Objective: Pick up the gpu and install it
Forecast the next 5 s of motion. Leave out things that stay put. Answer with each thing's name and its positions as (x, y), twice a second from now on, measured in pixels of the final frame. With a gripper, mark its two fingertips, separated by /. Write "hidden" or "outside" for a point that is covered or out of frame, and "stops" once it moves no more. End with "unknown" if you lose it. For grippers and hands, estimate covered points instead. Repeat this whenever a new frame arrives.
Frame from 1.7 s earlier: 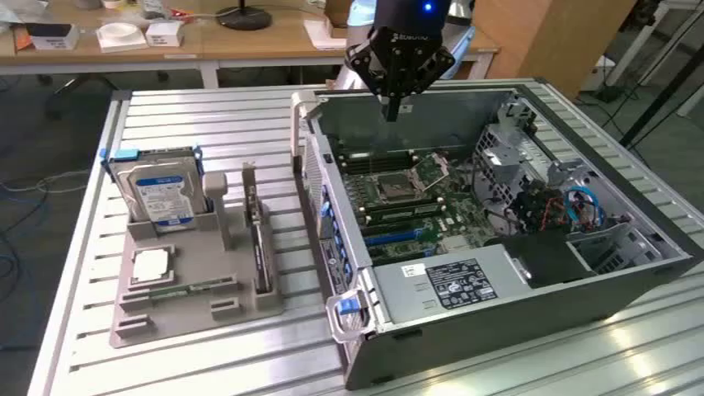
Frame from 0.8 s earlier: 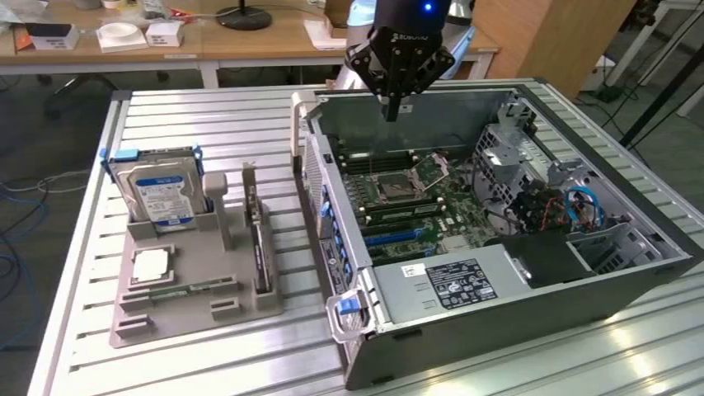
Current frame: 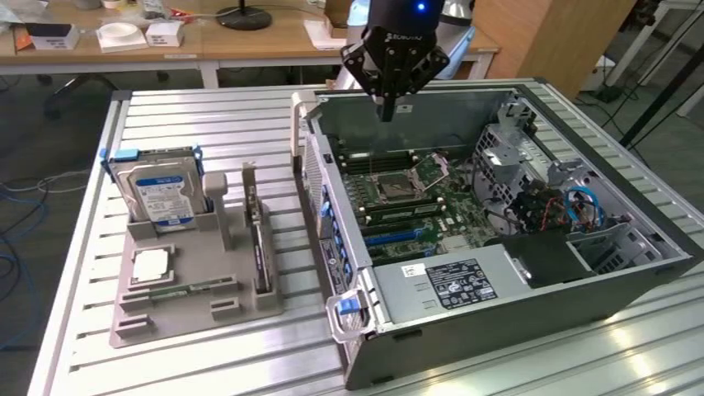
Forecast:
gripper: (383, 117)/(383, 117) (376, 118)/(376, 118) (370, 119)/(369, 119) (363, 119)/(362, 119) (358, 120)/(358, 120) (354, 120)/(354, 120) (348, 121)/(348, 121) (337, 122)/(337, 122) (327, 123)/(326, 123) (319, 123)/(319, 123) (311, 124)/(311, 124)

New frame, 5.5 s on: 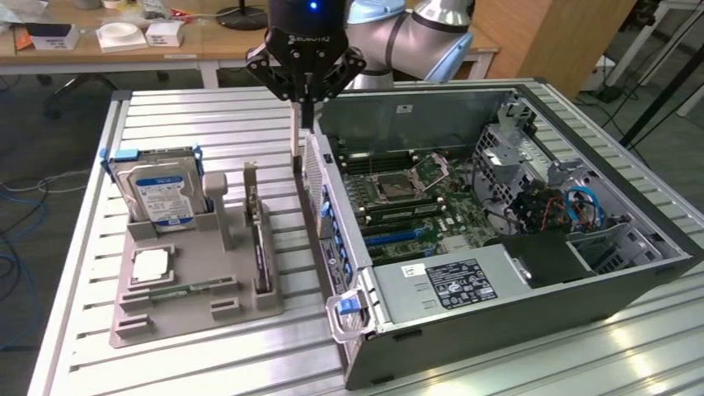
gripper: (306, 124)/(305, 124) (301, 125)/(300, 125) (289, 126)/(288, 126) (279, 127)/(278, 127) (268, 127)/(268, 127) (258, 128)/(257, 128) (258, 128)/(257, 128) (258, 130)/(257, 130) (259, 136)/(258, 136) (259, 142)/(259, 142) (259, 146)/(259, 146)

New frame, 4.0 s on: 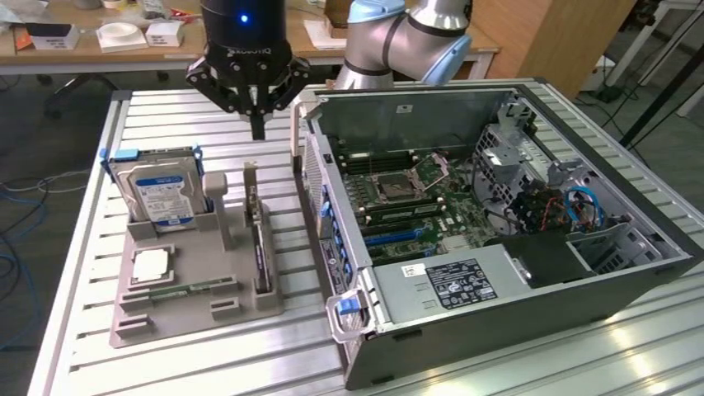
gripper: (259, 136)/(258, 136) (259, 142)/(259, 142) (259, 146)/(259, 146) (260, 152)/(260, 152) (261, 160)/(261, 160) (262, 168)/(262, 168) (263, 177)/(262, 177) (263, 186)/(263, 186) (262, 194)/(262, 194) (261, 202)/(260, 202) (259, 210)/(259, 210)

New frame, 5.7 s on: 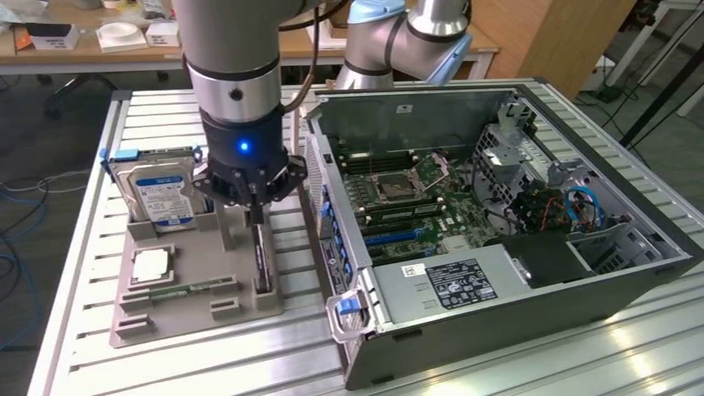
gripper: (258, 219)/(258, 219) (259, 225)/(258, 225) (259, 227)/(258, 227) (260, 226)/(258, 227) (269, 225)/(248, 228) (273, 225)/(244, 228) (273, 225)/(244, 228) (273, 225)/(244, 228) (273, 225)/(244, 228) (273, 228)/(244, 231) (274, 233)/(245, 236)

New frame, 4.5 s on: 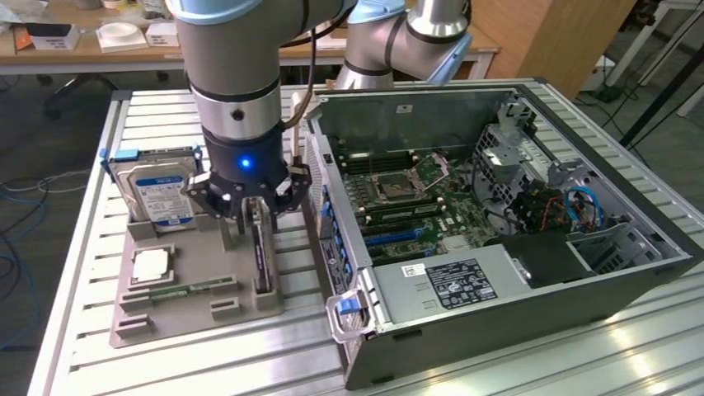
gripper: (273, 228)/(244, 231) (274, 233)/(245, 236) (274, 239)/(246, 242) (274, 243)/(246, 246) (273, 245)/(246, 249) (273, 245)/(246, 249) (270, 246)/(249, 249) stops

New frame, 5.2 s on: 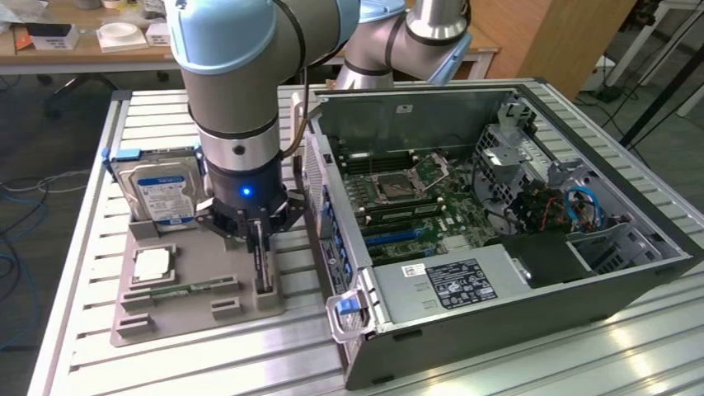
graphics card: (260, 244) (259, 241) (259, 239) (258, 235) (256, 227) (254, 218) (252, 206) (251, 194) (249, 182) (248, 169) (246, 158)
gripper: (266, 247)/(253, 248) (266, 247)/(253, 248) (265, 243)/(253, 245) (264, 236)/(252, 238) (264, 228)/(251, 229) (263, 218)/(249, 219) (262, 207)/(248, 208) (260, 195)/(246, 197) (259, 179)/(243, 180) (257, 167)/(241, 168) (256, 155)/(239, 156)

